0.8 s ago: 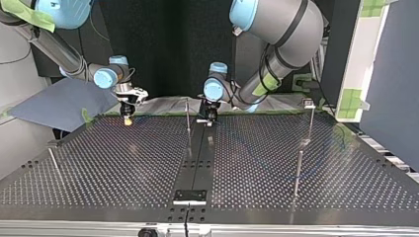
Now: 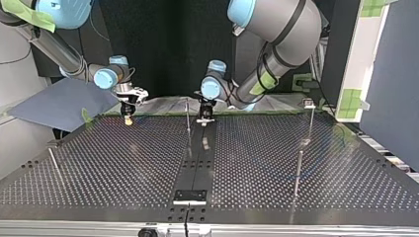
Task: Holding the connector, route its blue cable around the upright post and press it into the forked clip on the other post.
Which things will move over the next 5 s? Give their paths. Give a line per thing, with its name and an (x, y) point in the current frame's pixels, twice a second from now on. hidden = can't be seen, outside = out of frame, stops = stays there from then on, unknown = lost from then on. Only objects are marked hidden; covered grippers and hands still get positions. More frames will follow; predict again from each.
robot's left gripper: (204, 121) (203, 114) (200, 105) (192, 99) (189, 96) (189, 96) (188, 94) (180, 86) (173, 68) (185, 75) (199, 77)

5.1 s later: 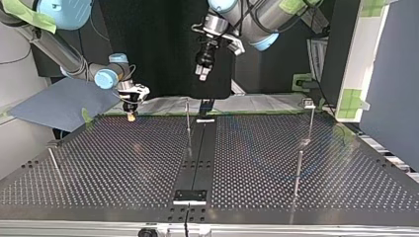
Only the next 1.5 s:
robot's left gripper: (200, 76) (209, 65) (220, 51) (230, 41)

